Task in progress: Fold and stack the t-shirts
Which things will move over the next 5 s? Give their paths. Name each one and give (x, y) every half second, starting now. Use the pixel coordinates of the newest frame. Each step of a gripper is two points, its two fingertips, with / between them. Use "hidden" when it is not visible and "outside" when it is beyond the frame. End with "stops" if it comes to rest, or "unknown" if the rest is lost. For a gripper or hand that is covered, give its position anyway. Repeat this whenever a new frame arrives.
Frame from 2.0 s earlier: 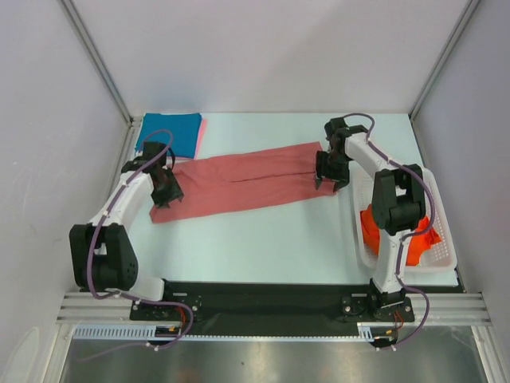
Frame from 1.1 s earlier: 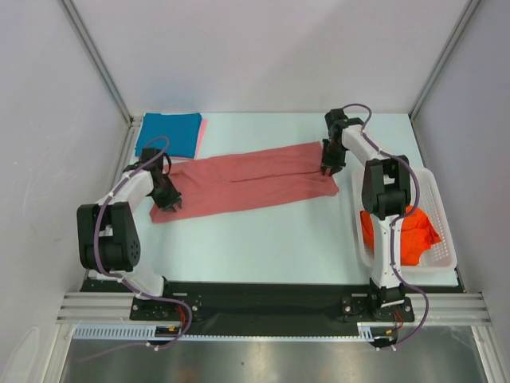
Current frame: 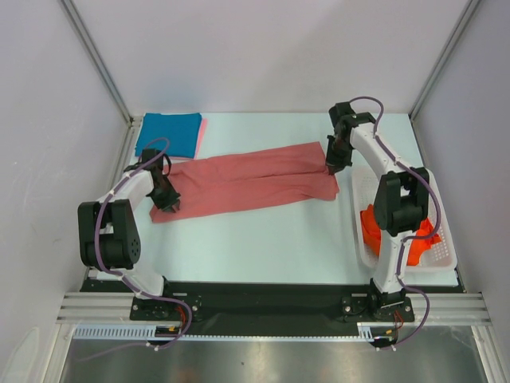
robot's left gripper: (175, 210)/(177, 209) (174, 211)/(176, 209) (174, 210)/(176, 209) (174, 210)/(176, 209) (174, 212)/(176, 211) (171, 211)/(174, 209) (158, 215)/(164, 209) (172, 233)/(179, 219) (165, 193)/(184, 175) (183, 199)/(200, 183) (185, 201)/(201, 184)
robot's right gripper: (332, 173)/(332, 173) (330, 165)/(330, 165) (328, 165)/(328, 165) (326, 159)/(337, 161) (335, 177)/(338, 177) (330, 191)/(332, 192) (311, 166)/(324, 167) (296, 153)/(314, 152) (294, 161)/(315, 158) (276, 176)/(294, 164) (278, 175)/(294, 162)

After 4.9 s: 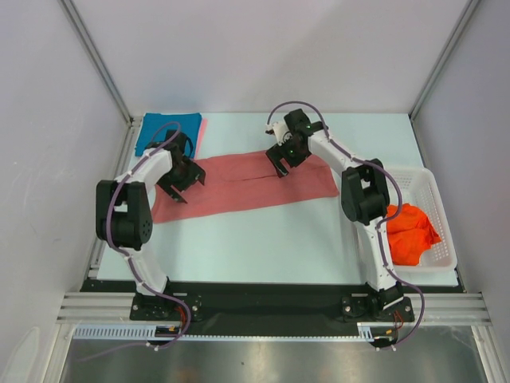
robot's left gripper: (186, 201)/(202, 185) (183, 165)/(196, 155) (171, 175)/(185, 166) (171, 185)/(185, 175) (171, 186)/(186, 177) (170, 186)/(184, 177) (169, 187)/(183, 178) (167, 190)/(181, 180) (166, 190)/(180, 179) (167, 192)/(180, 182) (170, 212)/(174, 208)
robot's right gripper: (279, 176)/(295, 163) (241, 154)/(253, 150) (208, 167)/(213, 167) (207, 165)/(215, 165) (211, 163)/(217, 163) (210, 167)/(215, 167) (211, 167)/(211, 167) (213, 163)/(213, 163) (216, 159)/(216, 159) (220, 161)/(221, 162) (243, 152)/(251, 151)

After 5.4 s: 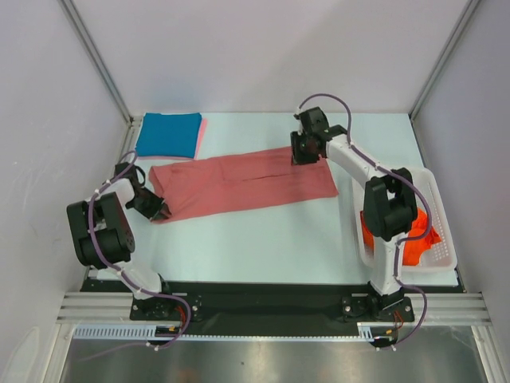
salmon pink t-shirt: (243, 183) (241, 184) (241, 184) (241, 184) (241, 184) (246, 189) (252, 200) (259, 218) (263, 234) stops
robot's left gripper: (166, 218)/(169, 215) (162, 206)/(176, 194) (175, 197)/(189, 176) (180, 205)/(191, 186) (183, 201)/(194, 182) (182, 203)/(193, 186) (188, 194)/(207, 184) (211, 185)/(231, 183) (238, 180)/(258, 184) (237, 167)/(259, 170) (229, 186)/(251, 178)
robot's right gripper: (291, 164)/(298, 164) (305, 174)/(317, 170) (289, 177)/(305, 162) (283, 188)/(295, 171) (281, 187)/(291, 170) (281, 193)/(292, 175) (275, 218)/(289, 202) (268, 246)/(289, 233) (252, 277)/(274, 262) (253, 289)/(275, 273) (276, 244)/(302, 237)

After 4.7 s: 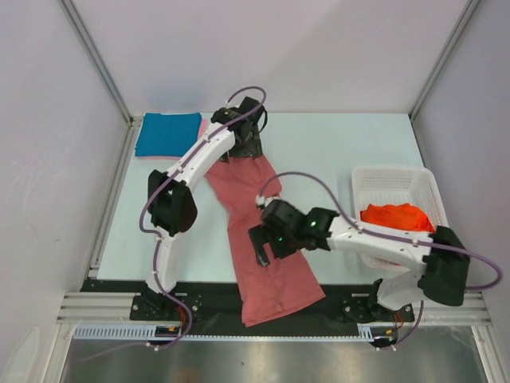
salmon pink t-shirt: (263, 238) (264, 238) (263, 233) (260, 217) (257, 207) stops
robot's left gripper: (230, 162)/(253, 159) (229, 193)/(250, 185) (233, 184)/(254, 180) (238, 163)/(257, 157) (230, 127)/(251, 121) (208, 233)/(230, 230) (206, 275)/(226, 269) (217, 277)/(233, 270) (214, 290)/(230, 284) (218, 288)/(230, 283) (227, 283)/(227, 283)
robot's right gripper: (258, 262)/(283, 251) (286, 247)/(312, 241) (296, 243)/(322, 239) (285, 234)/(311, 231) (277, 225)/(302, 223) (305, 252)/(317, 254) (300, 262)/(311, 265) (299, 263)/(307, 266) (298, 271)/(306, 273) stops

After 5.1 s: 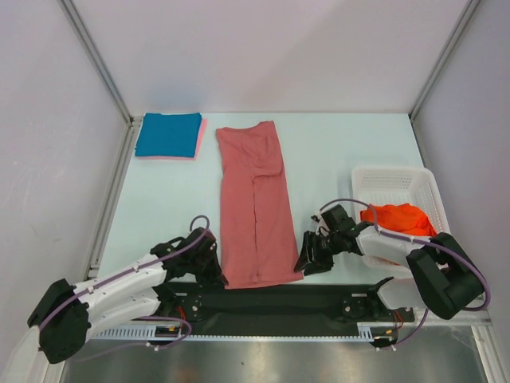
salmon pink t-shirt: (257, 207) (257, 207) (257, 213) (257, 212) (256, 195) (256, 189) (256, 186) stops
robot's left gripper: (227, 283)/(227, 283) (225, 285)/(225, 285) (220, 288)/(220, 288) (222, 288)/(222, 288) (229, 235)/(229, 235) (232, 207)/(232, 207) (230, 197)/(230, 197) (221, 188)/(230, 185) (238, 194)/(240, 193) (247, 209)/(249, 208) (235, 178)/(237, 178)
robot's right gripper: (295, 270)/(304, 273) (299, 277)/(299, 277) (305, 288)/(305, 288) (303, 282)/(303, 282) (290, 221)/(290, 221) (285, 198)/(285, 198) (283, 190)/(283, 190) (284, 175)/(291, 179) (277, 198)/(279, 199) (267, 197)/(267, 197) (275, 177)/(275, 177)

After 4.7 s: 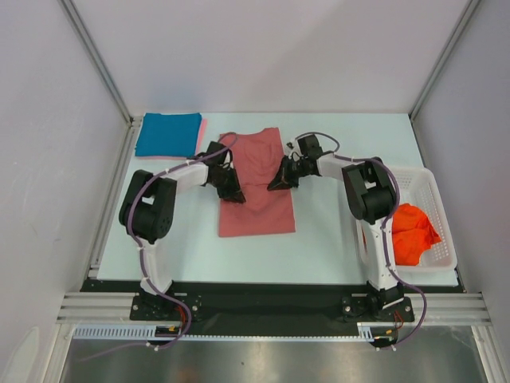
robot's left gripper: (243, 201)/(244, 200) (235, 175)/(238, 174) (234, 181)/(238, 180) (231, 185)/(234, 183) (218, 193)/(227, 191) (222, 219)/(226, 217) (228, 228)/(233, 226) (213, 236)/(231, 229) (214, 250)/(230, 240) (220, 247)/(229, 240) (224, 241)/(229, 236)
robot's right gripper: (269, 188)/(269, 188) (277, 182)/(277, 182) (254, 191)/(254, 191) (277, 224)/(277, 224) (276, 200)/(276, 200) (277, 187)/(277, 187) (283, 160)/(284, 160) (291, 191)/(303, 198) (296, 221)/(308, 229) stops

